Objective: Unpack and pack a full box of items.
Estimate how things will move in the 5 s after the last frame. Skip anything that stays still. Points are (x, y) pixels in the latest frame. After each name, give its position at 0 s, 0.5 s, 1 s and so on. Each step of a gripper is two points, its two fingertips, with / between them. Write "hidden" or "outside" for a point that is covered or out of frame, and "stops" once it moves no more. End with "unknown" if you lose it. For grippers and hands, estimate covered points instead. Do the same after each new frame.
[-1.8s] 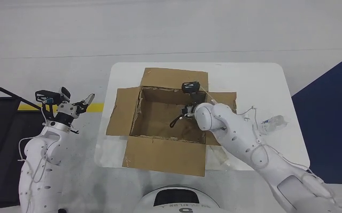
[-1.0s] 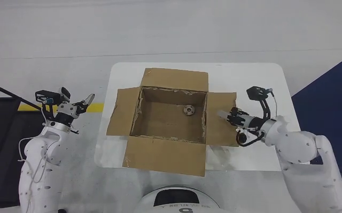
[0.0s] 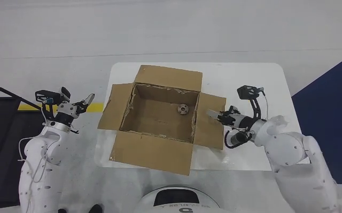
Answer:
clear plastic water bottle: (273, 125) (273, 125) (273, 125) (274, 123) (275, 117) (276, 100) (228, 106) (200, 111) (183, 115) (184, 123) (185, 126)
robot's right gripper: (206, 111)/(228, 111) (281, 117)/(301, 128) (266, 112)/(293, 123) (264, 113)/(291, 125) (272, 113)/(282, 119) (277, 96)/(284, 101) (231, 108)/(233, 105) (188, 113)/(195, 108) (180, 117)/(189, 112) (176, 122)/(196, 109) (234, 106)/(241, 100)

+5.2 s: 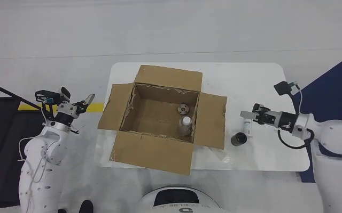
small white spray bottle: (248, 125) (248, 125) (249, 123) (251, 119) (260, 95) (261, 94) (221, 99) (181, 103) (170, 113) (152, 125) (149, 130)
robot's right gripper: (239, 113)/(251, 109) (240, 114)/(256, 115) (242, 121)/(256, 120) (247, 116)/(253, 116) (258, 89)/(260, 91) (258, 86)/(259, 89) (203, 99)/(205, 100) (175, 99)/(178, 100) (163, 108)/(167, 108) (156, 107)/(175, 104) (199, 99)/(207, 99)

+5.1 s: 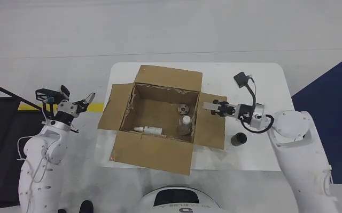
clear plastic water bottle: (185, 126) (185, 126) (184, 126) (173, 124) (166, 126) (166, 118) stops
small white spray bottle: (149, 130) (150, 127) (152, 122) (154, 122) (154, 116) (153, 109) stops
dark metal cylinder: (239, 139) (239, 139) (239, 139) hidden (239, 139) (239, 139) (239, 139) (239, 139) (239, 136) (242, 121) (217, 110)
robot's left gripper: (63, 87)/(95, 94) (87, 90)/(116, 106) (103, 96)/(127, 117) (107, 98)/(132, 118) (95, 93)/(123, 110) (90, 92)/(118, 107) stops
robot's right gripper: (202, 104)/(210, 105) (186, 120)/(197, 121) (180, 120)/(190, 121) (157, 124)/(165, 124) (166, 107)/(176, 107) (230, 113)/(241, 115) (248, 135)/(261, 138) (242, 137)/(254, 140) (240, 138)/(247, 140) (247, 122)/(247, 122) (229, 104)/(229, 104)

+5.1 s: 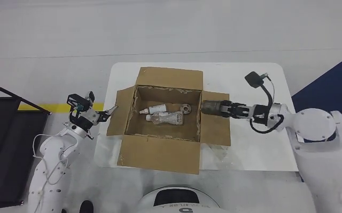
dark metal cylinder: (212, 108) (181, 123) (181, 127) (181, 130) (181, 130) (181, 130) (180, 130) (180, 129) hidden hidden hidden
robot's left gripper: (90, 92)/(118, 107) (90, 92)/(118, 107) (90, 92)/(118, 107) (90, 92)/(118, 107) (90, 92)/(118, 107) (90, 92)/(118, 107) (90, 92)/(118, 107) (90, 92)/(118, 107) (86, 95)/(114, 108) (78, 109)/(106, 122) (92, 109)/(116, 127)
robot's right gripper: (218, 107)/(218, 107) (185, 120)/(185, 120) (180, 125)/(184, 123) (172, 122)/(185, 116) (205, 102)/(217, 101) (233, 103)/(242, 110) (225, 116)/(227, 122) (218, 114)/(216, 116) (183, 118)/(195, 115) (171, 121)/(187, 115) (167, 117)/(184, 112)

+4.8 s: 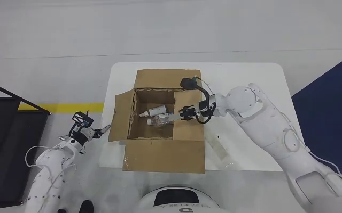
robot's left gripper: (85, 110)/(111, 126) (81, 102)/(109, 115) (75, 95)/(105, 109) (91, 106)/(117, 121) (82, 100)/(111, 110) (86, 88)/(118, 103) (103, 88)/(133, 106) (116, 90)/(142, 110) (121, 90)/(146, 111) (118, 86)/(144, 107) (118, 86)/(144, 107)
robot's right gripper: (168, 119)/(185, 114) (167, 117)/(184, 112) (167, 117)/(184, 112) (167, 117)/(184, 112) (167, 117)/(184, 112) (167, 117)/(184, 112) (167, 117)/(184, 112) (167, 117)/(184, 112) (167, 117)/(184, 112) (170, 109)/(184, 106) (210, 68)/(213, 79)

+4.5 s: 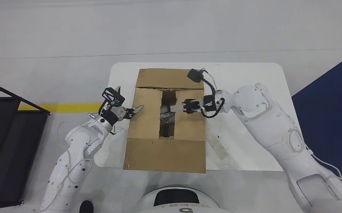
robot's left gripper: (118, 86)/(144, 107) (118, 86)/(144, 107) (118, 86)/(144, 107) (118, 86)/(144, 107) (114, 86)/(141, 105) (97, 79)/(125, 94) (113, 85)/(139, 101) (118, 88)/(142, 104) (121, 91)/(145, 106) stops
robot's right gripper: (170, 109)/(184, 106) (210, 68)/(213, 79) (206, 64)/(207, 78) (207, 59)/(201, 75) (216, 61)/(200, 76) (200, 73)/(194, 87) (203, 79)/(196, 88) (203, 79)/(196, 88) (203, 79)/(196, 88) (222, 84)/(207, 96) (203, 122)/(203, 127)

